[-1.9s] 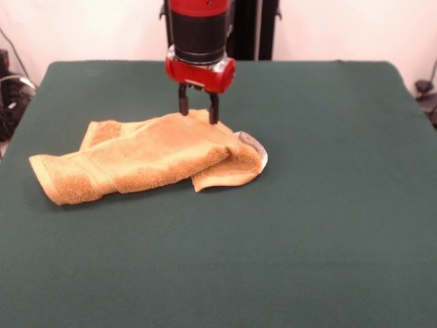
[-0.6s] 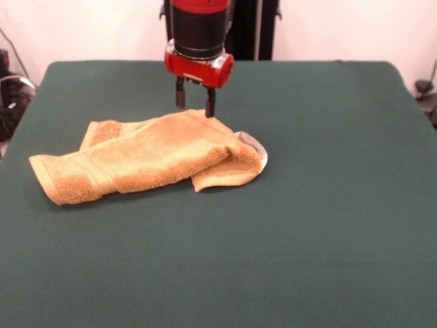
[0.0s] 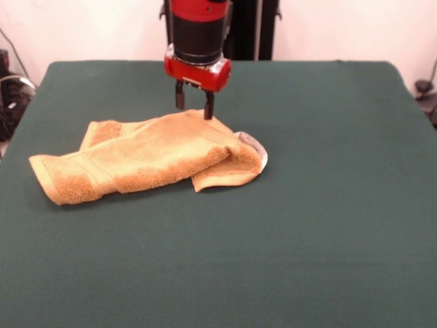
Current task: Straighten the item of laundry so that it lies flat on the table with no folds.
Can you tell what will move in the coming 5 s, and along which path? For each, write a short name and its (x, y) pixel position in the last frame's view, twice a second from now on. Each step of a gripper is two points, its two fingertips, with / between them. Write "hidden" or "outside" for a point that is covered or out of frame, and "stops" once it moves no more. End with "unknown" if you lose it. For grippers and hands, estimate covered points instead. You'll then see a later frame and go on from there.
orange towel: (152, 156) (152, 157) (152, 157) (152, 156) (152, 156) (153, 152) (154, 150) (155, 152) (155, 157) (154, 162) (151, 171)
gripper: (204, 116)/(185, 108) (206, 122)/(187, 115) (198, 121)/(194, 119) (196, 120)/(196, 120) (197, 119)/(197, 119) (194, 102)/(194, 102) (189, 95)/(189, 95) (190, 100)/(190, 100) (197, 113)/(197, 113) (196, 136)/(196, 136) (189, 150)/(189, 150)

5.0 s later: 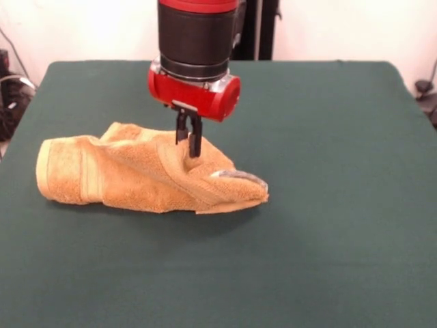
orange towel: (150, 172) (146, 178) (135, 192) (130, 210) (130, 215) (130, 216) (130, 219) (128, 231) stops
gripper: (188, 152)/(188, 152) (182, 171)/(182, 171) (183, 197)/(183, 197) (183, 219)/(183, 219) (184, 242)/(184, 242) (189, 248)/(189, 248) (178, 251)/(178, 251) (151, 273)/(135, 264) (155, 288)/(130, 274) (189, 284)/(159, 271) outside/(178, 319)

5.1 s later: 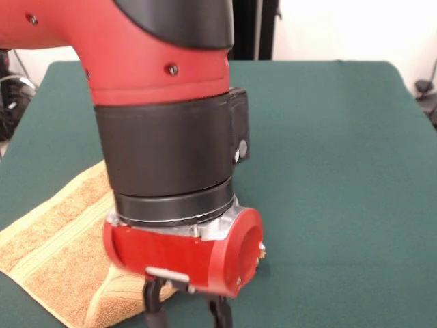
gripper: outside outside (221, 275)/(175, 261) (233, 226)/(193, 213) (206, 253)/(168, 238) (196, 257)/(161, 242) (180, 254)/(148, 240) (152, 263)/(120, 248) (151, 264)/(120, 249) (150, 261)/(120, 246) (151, 253)/(123, 239)

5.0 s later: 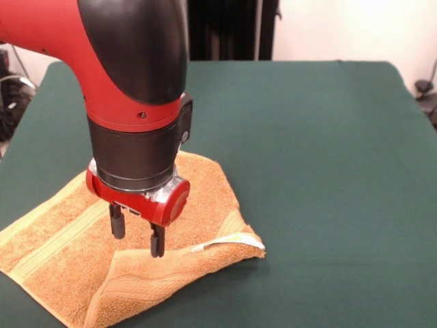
gripper: (151, 253)/(124, 238) (153, 252)/(126, 237) (147, 265)/(121, 251) (150, 269)/(125, 255) (148, 270)/(123, 255) (135, 263)/(135, 263) (135, 264)/(135, 264) (141, 256)/(141, 256) (155, 228)/(155, 228) (150, 241)/(150, 241) (148, 244)/(148, 244)

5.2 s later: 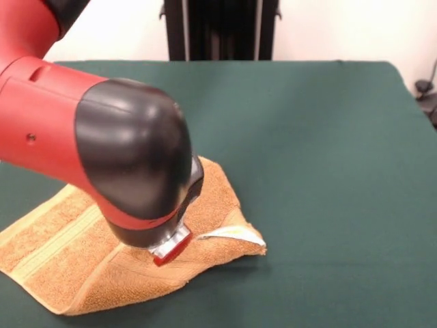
orange towel: (128, 229) (132, 238) (139, 250) (142, 260) stops
gripper: (149, 244)/(149, 244) (156, 260)/(156, 260) (171, 326)/(171, 326) outside outside outside outside outside outside/(97, 324) (149, 257)/(121, 228) (158, 234)/(134, 207)

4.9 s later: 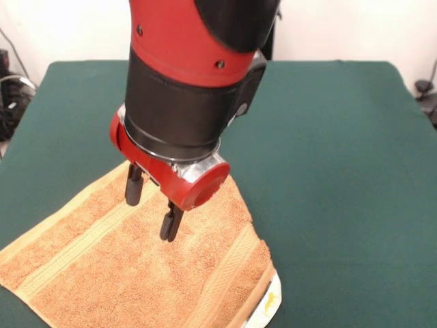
gripper: (159, 233)/(134, 206) (143, 239)/(119, 212) (136, 242)/(112, 215) (138, 238)/(116, 213) (153, 226)/(132, 202) (180, 193)/(160, 170) (186, 183)/(165, 159) (179, 200)/(159, 177) (168, 216)/(149, 194) (145, 229)/(127, 206) (140, 246)/(122, 224)

